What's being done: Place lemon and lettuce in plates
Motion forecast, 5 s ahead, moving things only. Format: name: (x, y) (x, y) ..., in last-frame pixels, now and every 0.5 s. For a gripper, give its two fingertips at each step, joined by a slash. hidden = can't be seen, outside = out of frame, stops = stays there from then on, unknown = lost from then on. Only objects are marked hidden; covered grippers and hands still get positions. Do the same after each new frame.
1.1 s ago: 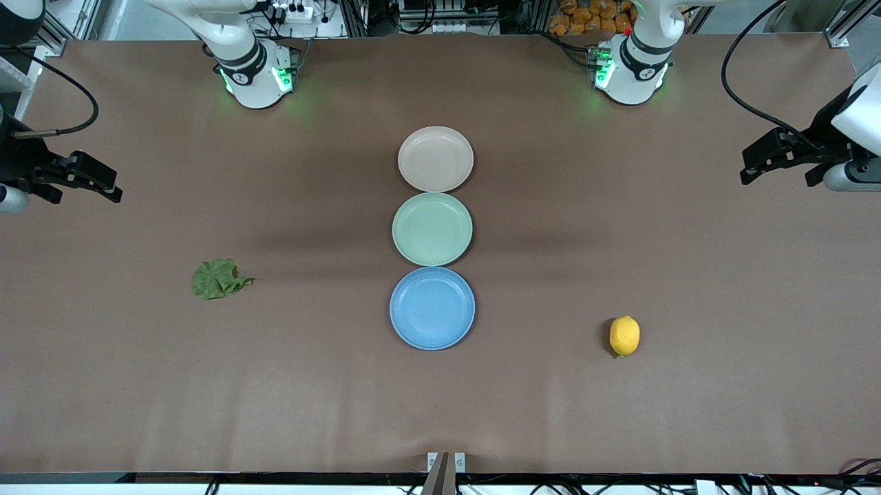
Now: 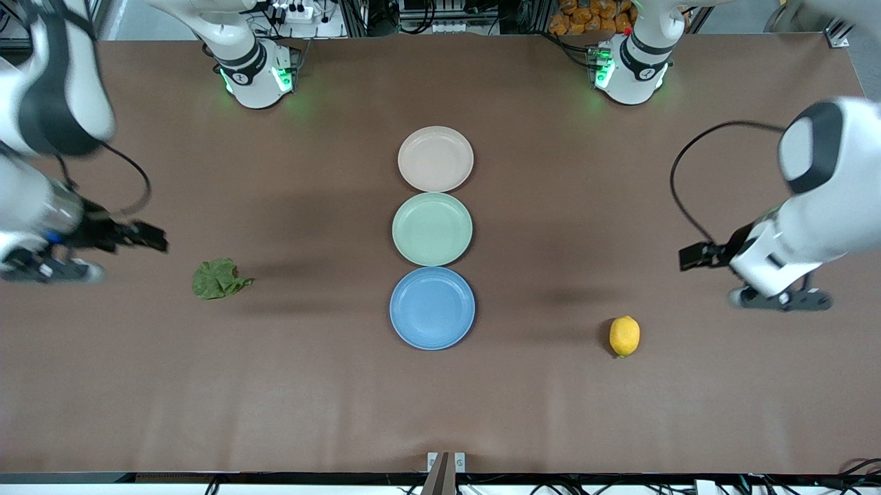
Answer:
yellow lemon: (625, 336) (625, 336) (625, 336) (625, 336) (624, 336) (622, 339) (556, 328) (482, 316) (465, 307) (453, 299) (445, 294)
green lettuce leaf: (219, 279) (219, 279) (219, 279) (219, 279) (219, 279) (219, 279) (219, 278) (219, 278) (245, 257) (272, 236) (309, 214)
robot's left gripper: (683, 267)/(732, 269) (654, 307)/(697, 310) (624, 327)/(663, 331) (608, 332)/(646, 338) (612, 336)/(643, 341) (611, 341)/(637, 346) (537, 337)/(564, 343) (465, 313)/(492, 319) (435, 289)/(461, 296) (432, 291)/(456, 297) (428, 295)/(461, 303)
robot's right gripper: (118, 248)/(165, 247) (177, 288)/(216, 285) (195, 283)/(232, 276) (199, 286)/(233, 273) (199, 286)/(232, 272) (204, 285)/(234, 273) (214, 281)/(229, 275) (220, 272)/(221, 272) (230, 268)/(231, 267) (263, 240)/(264, 240) (318, 201)/(318, 200)

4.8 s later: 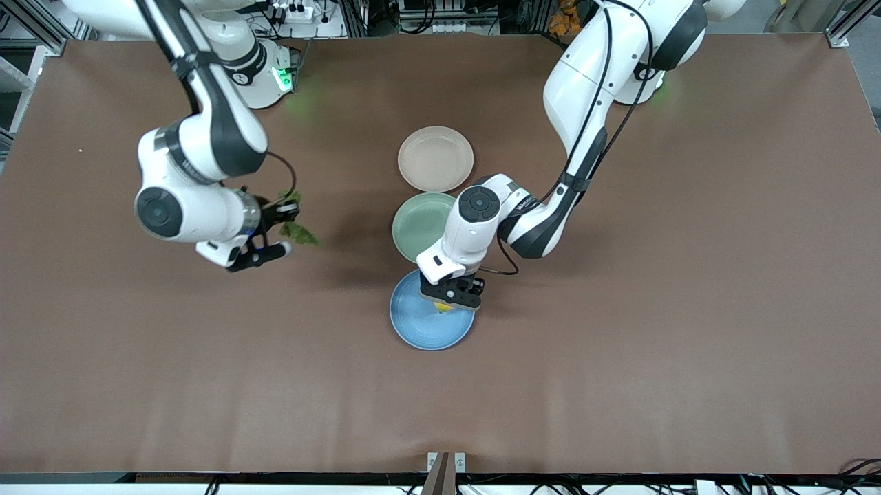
green lettuce leaf: (289, 223) (340, 199) (390, 176) (431, 160) stops
robot's left gripper: (432, 294)/(457, 300) (432, 297)/(470, 306) (508, 312)/(554, 313) (612, 286)/(665, 282) (697, 249)/(756, 244) (725, 206)/(783, 201) (722, 190)/(779, 186) (714, 189)/(770, 186) (716, 190)/(772, 186) stops
robot's right gripper: (292, 216)/(292, 215) (364, 176)/(365, 176) (410, 155)/(411, 155) (429, 150)/(430, 150) (428, 155)/(434, 155) (418, 155)/(448, 156) (374, 191)/(411, 196) (297, 246)/(336, 255) (190, 268)/(234, 270) (122, 245)/(172, 241) (90, 185)/(146, 181)

